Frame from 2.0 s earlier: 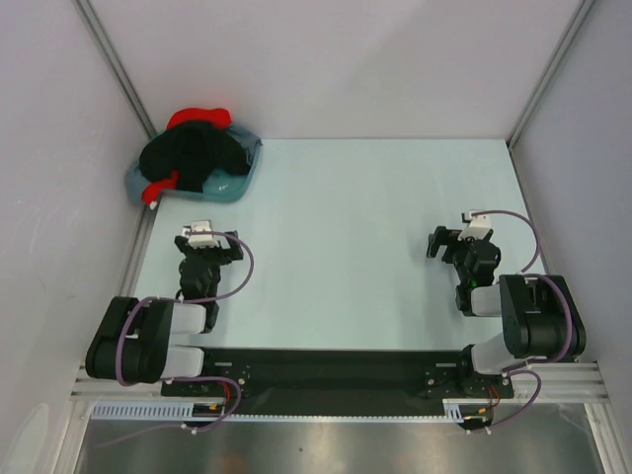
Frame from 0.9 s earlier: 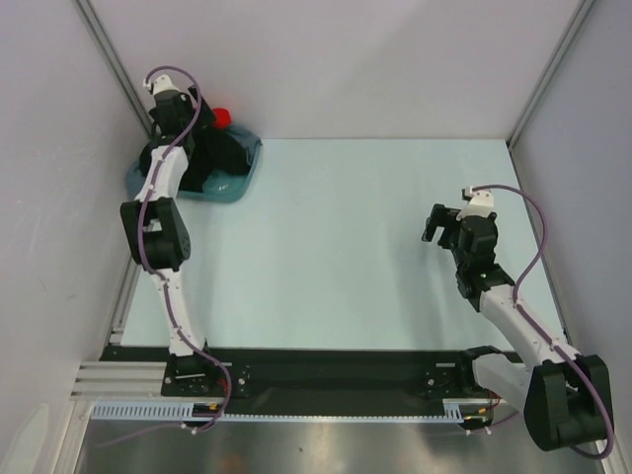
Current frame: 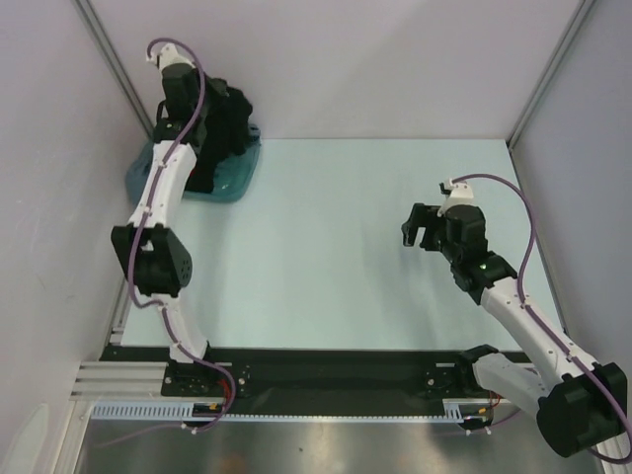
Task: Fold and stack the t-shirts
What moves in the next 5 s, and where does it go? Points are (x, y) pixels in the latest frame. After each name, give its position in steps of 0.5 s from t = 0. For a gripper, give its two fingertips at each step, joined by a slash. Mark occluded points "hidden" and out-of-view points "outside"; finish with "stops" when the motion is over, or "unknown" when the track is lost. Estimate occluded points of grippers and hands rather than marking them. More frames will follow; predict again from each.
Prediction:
black t-shirt: (209, 133) (313, 189) (322, 217) (330, 245) (329, 251) (322, 242) (288, 216) (274, 211) (260, 194) (277, 217) (320, 263)
robot's left gripper: (222, 86)/(222, 86) (285, 145)/(310, 142) (260, 238)/(291, 239) (251, 271)/(277, 262) (271, 273)/(286, 268) (256, 239)/(256, 239) (168, 171)/(168, 171) (258, 238)/(258, 238) (240, 183)/(240, 183) (252, 171)/(252, 171) (339, 280)/(360, 304)
robot's right gripper: (405, 226)/(435, 227) (390, 229)/(422, 229) (389, 251)/(415, 256) (362, 273)/(379, 276) (366, 268)/(377, 271) (363, 213)/(363, 213) (352, 95)/(352, 95) (417, 197)/(417, 197) (393, 145)/(393, 145) (382, 154)/(382, 154) (434, 231)/(447, 239)

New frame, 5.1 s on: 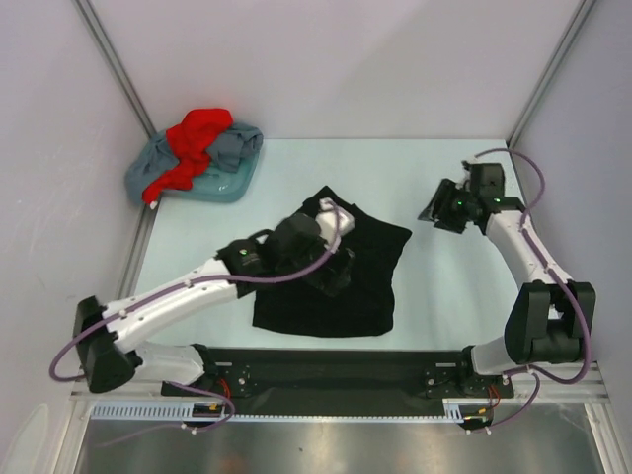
black t-shirt: (331, 274) (331, 274) (331, 274) (345, 270) (413, 251) (413, 252) (413, 252) (408, 249) (372, 246) (346, 261) (344, 270)
robot's left gripper: (324, 259)/(347, 279) (226, 266)/(244, 258) (222, 291)/(238, 279) (223, 290)/(240, 278) (236, 286)/(254, 274) (270, 265)/(289, 259) (271, 255)/(290, 254) (266, 250)/(284, 247) (257, 246)/(278, 239) (274, 256)/(292, 243) (224, 242)/(246, 225)
robot's right gripper: (419, 218)/(434, 225) (297, 241)/(310, 238) (278, 271)/(290, 262) (328, 243)/(328, 243) (449, 258)/(471, 270) (448, 252)/(467, 265) (460, 244)/(480, 258) (460, 245)/(460, 245) (327, 243)/(327, 243) (392, 297)/(392, 297) (319, 281)/(319, 281)

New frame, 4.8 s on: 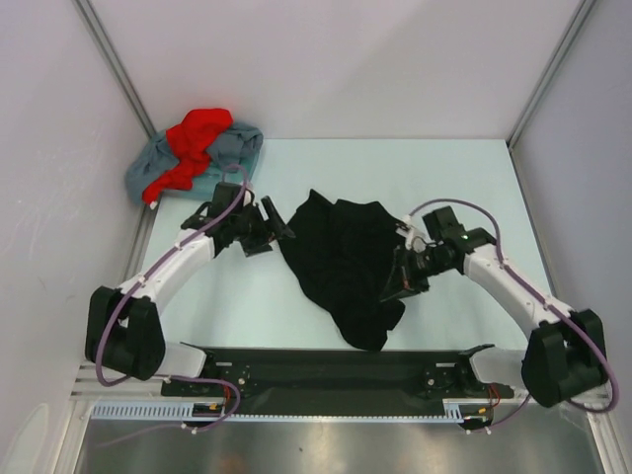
black t-shirt: (348, 265) (338, 278) (338, 278) (338, 278) (338, 278) (337, 277) stops
robot's left gripper: (272, 247)/(292, 235) (207, 257)/(232, 239) (264, 254)/(284, 247) (250, 292)/(275, 284) (259, 321)/(279, 313) (273, 303)/(273, 303) (275, 235)/(275, 235) (289, 256)/(289, 256) (292, 258)/(292, 258) stops
robot's right gripper: (381, 298)/(381, 298) (286, 300)/(291, 298) (335, 243)/(355, 244) (331, 230)/(349, 233) (333, 231)/(345, 233) (341, 228)/(341, 228) (342, 193)/(356, 195) (337, 205)/(357, 204) (331, 213)/(344, 211) (322, 220)/(340, 216) (330, 218)/(359, 215)

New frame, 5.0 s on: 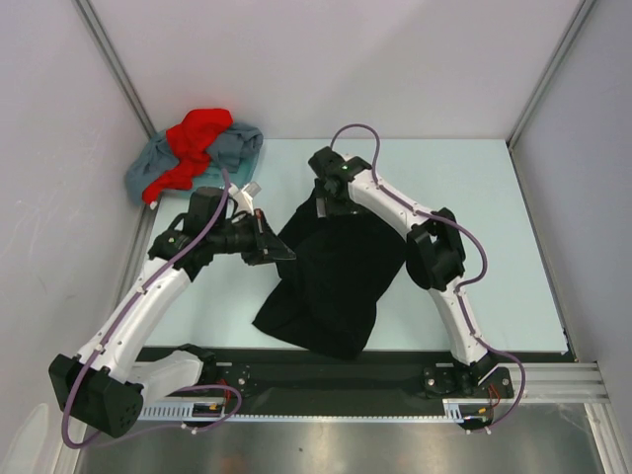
black t-shirt: (335, 274) (330, 272) (253, 194) (215, 174) (286, 233) (322, 255) (331, 252) (333, 251) (333, 251) (336, 252) (341, 254)
robot's left gripper: (294, 255)/(294, 255) (293, 233)/(293, 233) (172, 124)/(172, 124) (177, 93)/(177, 93) (388, 265)/(388, 265) (425, 287)/(432, 298) (288, 231)/(313, 238) (236, 265)/(255, 260) (256, 268)/(264, 263) (256, 267)/(263, 261) (251, 264)/(258, 259)
robot's right gripper: (330, 218)/(359, 215) (328, 219)/(328, 219) (271, 107)/(271, 107) (323, 72)/(323, 72) (413, 204)/(413, 204) (429, 186)/(429, 186) (451, 180)/(467, 186) (425, 225)/(445, 232) (415, 273)/(415, 273) (450, 287)/(450, 287) (445, 269)/(448, 271)

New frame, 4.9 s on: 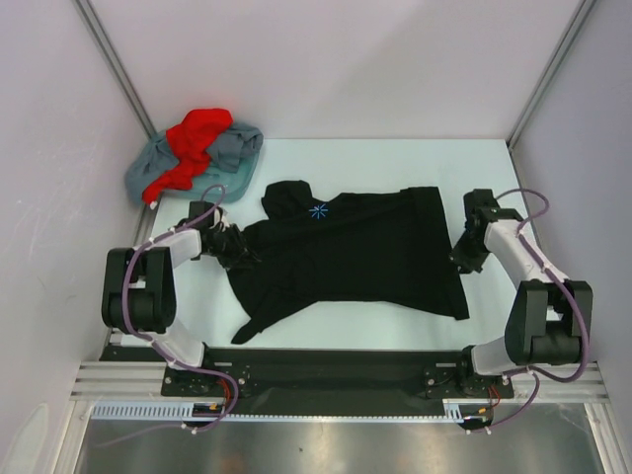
black t-shirt: (341, 254) (341, 254) (346, 250) (345, 254) (345, 254) (345, 254) (347, 254) (350, 254) stops
robot's left gripper: (252, 265)/(259, 259) (252, 267)/(259, 261) (254, 267)/(261, 261) (248, 262)/(258, 255) (263, 253)/(281, 245) (265, 254)/(281, 245) (264, 254)/(279, 244) (257, 254)/(274, 245) (256, 255)/(278, 245) (264, 245)/(288, 232) (272, 237)/(282, 232)
robot's right gripper: (457, 272)/(457, 272) (440, 294)/(440, 294) (474, 283)/(474, 283) (485, 247)/(497, 255) (427, 236)/(449, 240) (412, 206)/(434, 207) (436, 207)/(457, 207) (494, 204)/(525, 205) (465, 226)/(492, 233) (452, 251)/(478, 261) (467, 260)/(474, 263)

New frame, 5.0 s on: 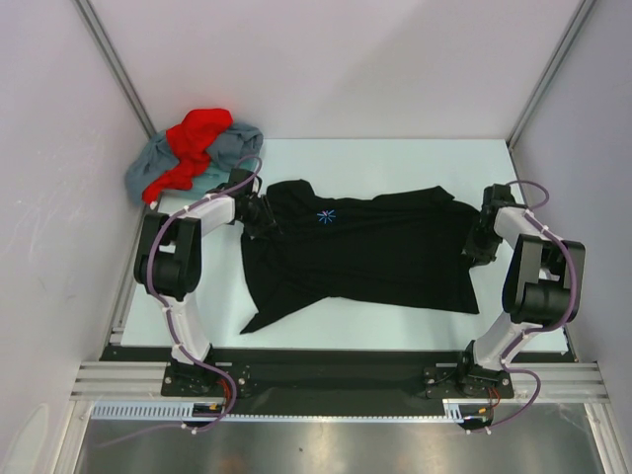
black t-shirt: (354, 253) (349, 250) (332, 244) stops
robot's left gripper: (272, 237)/(281, 232) (264, 230)/(264, 230) (235, 228)/(253, 217) (239, 253)/(258, 243) (265, 272)/(280, 266) (285, 275)/(285, 275) (290, 312)/(307, 309) (239, 317)/(255, 306) (230, 328)/(245, 319) (232, 332)/(243, 325) (242, 322)/(242, 322)
robot's right gripper: (466, 262)/(472, 265) (474, 255)/(474, 255) (464, 237)/(485, 247) (454, 239)/(481, 258) (434, 244)/(459, 263) (433, 247)/(457, 268) (411, 253)/(435, 271) (415, 250)/(440, 268) (418, 254)/(442, 274) (418, 254)/(441, 274) (434, 267)/(456, 290)

